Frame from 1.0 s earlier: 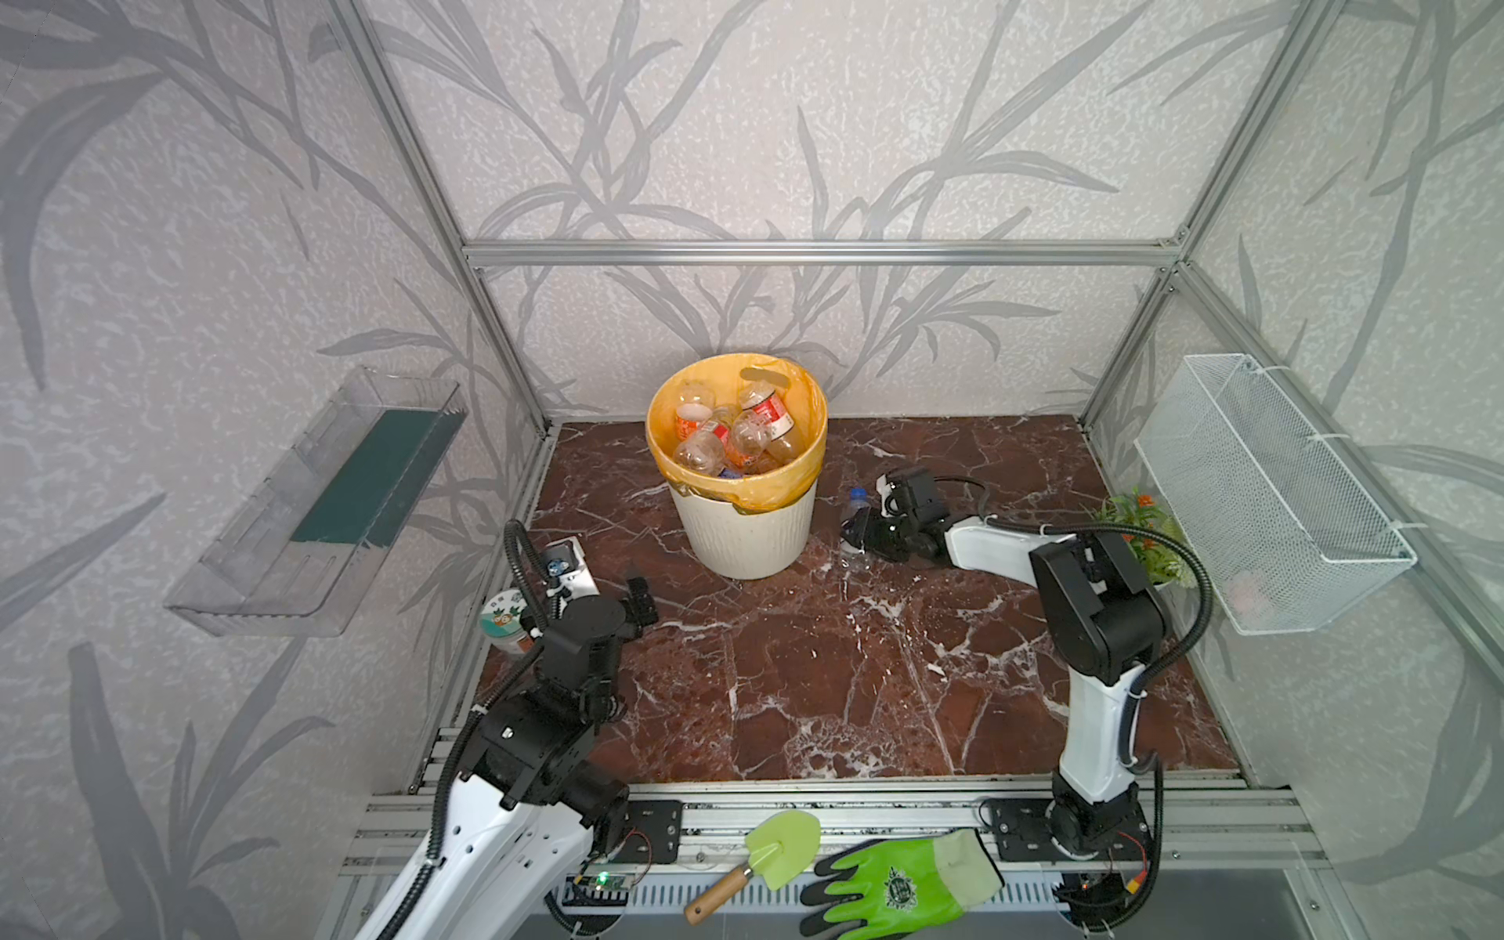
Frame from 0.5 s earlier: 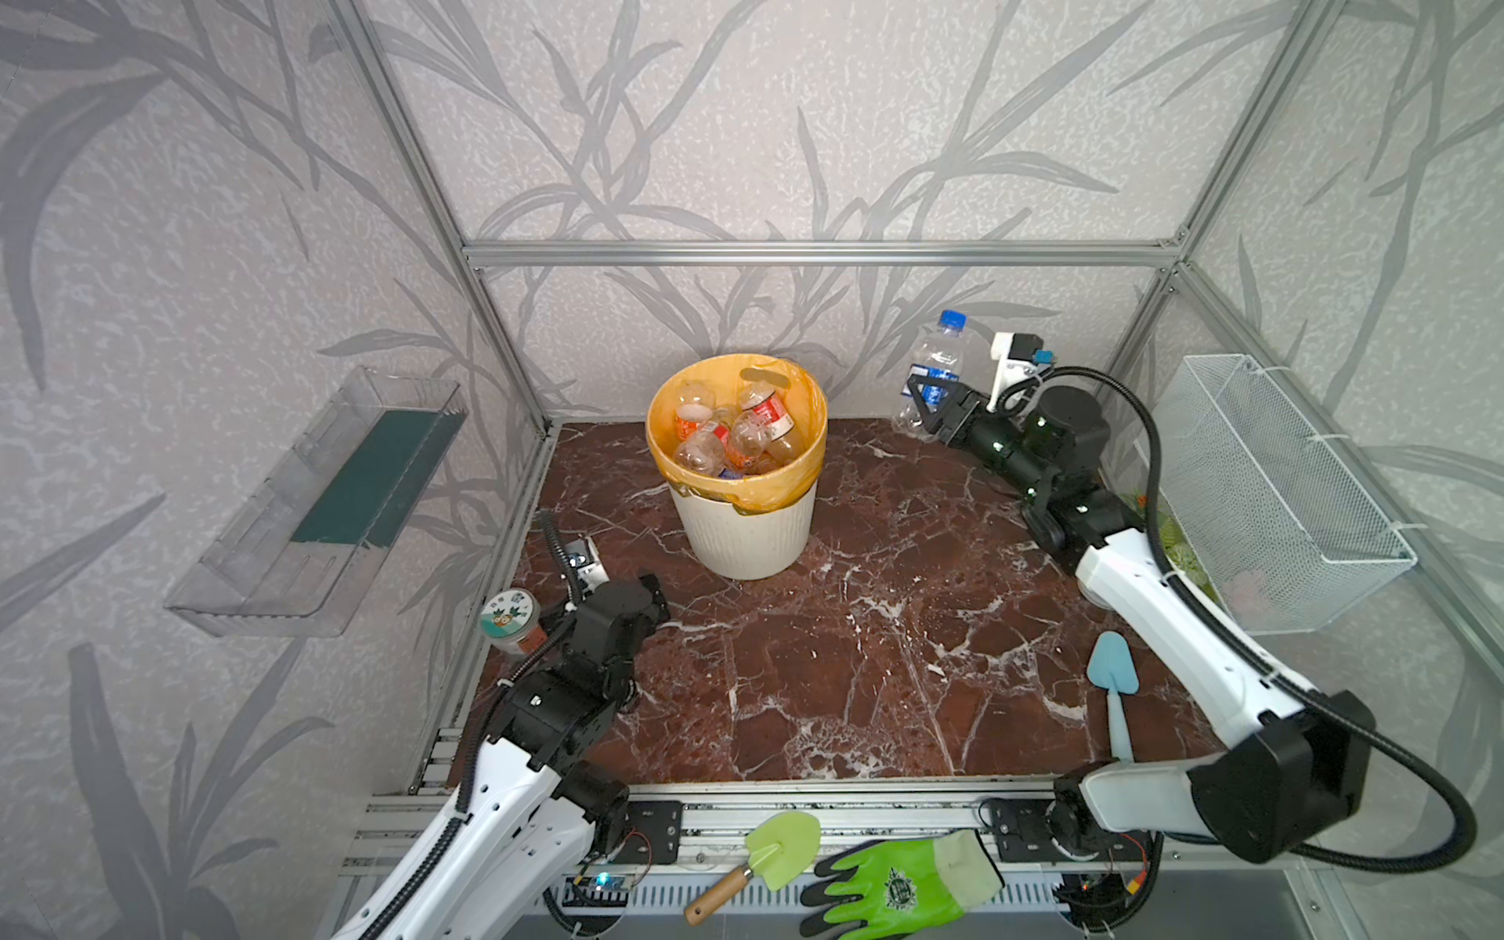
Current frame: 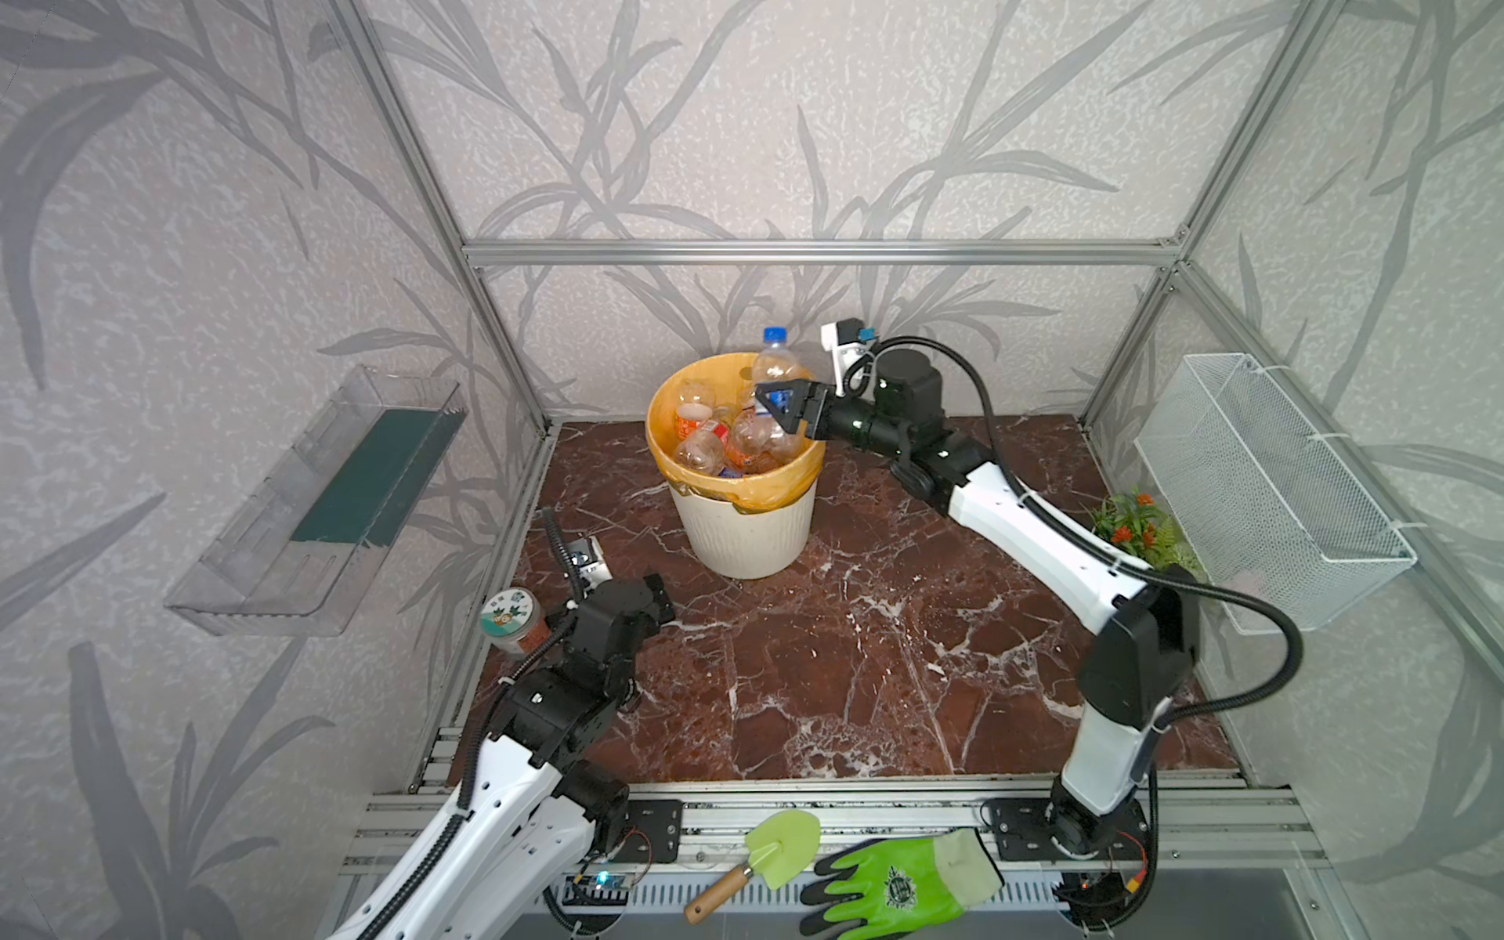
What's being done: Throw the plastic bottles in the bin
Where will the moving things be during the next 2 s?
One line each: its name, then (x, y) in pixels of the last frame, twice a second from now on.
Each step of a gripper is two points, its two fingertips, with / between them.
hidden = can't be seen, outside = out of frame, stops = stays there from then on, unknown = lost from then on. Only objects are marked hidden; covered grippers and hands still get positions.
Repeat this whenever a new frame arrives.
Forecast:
clear bottle with blue cap and label: (780, 390) (755, 434) (783, 441) stops
left gripper: (656, 573)/(620, 580) (662, 573)/(627, 580) (668, 580)/(638, 573) (681, 573)/(648, 566) (637, 563)/(602, 559)
right gripper: (773, 421)/(761, 388) (902, 417)/(879, 359) (955, 583)/(951, 543) (972, 614)/(970, 579) (963, 587)/(961, 562)

